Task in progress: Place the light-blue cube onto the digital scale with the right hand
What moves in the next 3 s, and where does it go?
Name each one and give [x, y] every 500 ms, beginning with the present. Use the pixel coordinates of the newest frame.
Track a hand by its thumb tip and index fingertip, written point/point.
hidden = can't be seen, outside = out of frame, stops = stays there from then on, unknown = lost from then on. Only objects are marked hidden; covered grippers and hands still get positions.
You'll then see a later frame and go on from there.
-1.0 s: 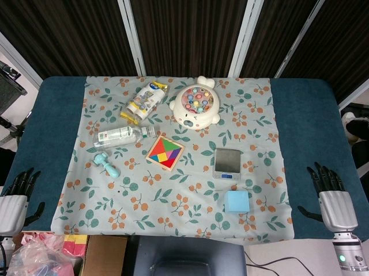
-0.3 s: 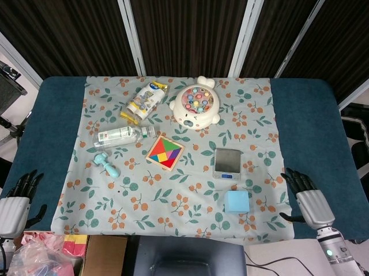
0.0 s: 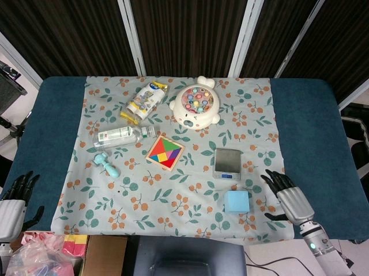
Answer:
light-blue cube: [237, 202] [237, 202] [238, 204] [243, 182] [246, 159] [237, 157] [235, 157]
right robot hand: [265, 214]/[261, 175] [245, 216]/[236, 178] [238, 216]/[231, 192] [239, 194]/[239, 170] [242, 170]/[243, 147] [237, 168]/[236, 141] [243, 170]/[245, 132]

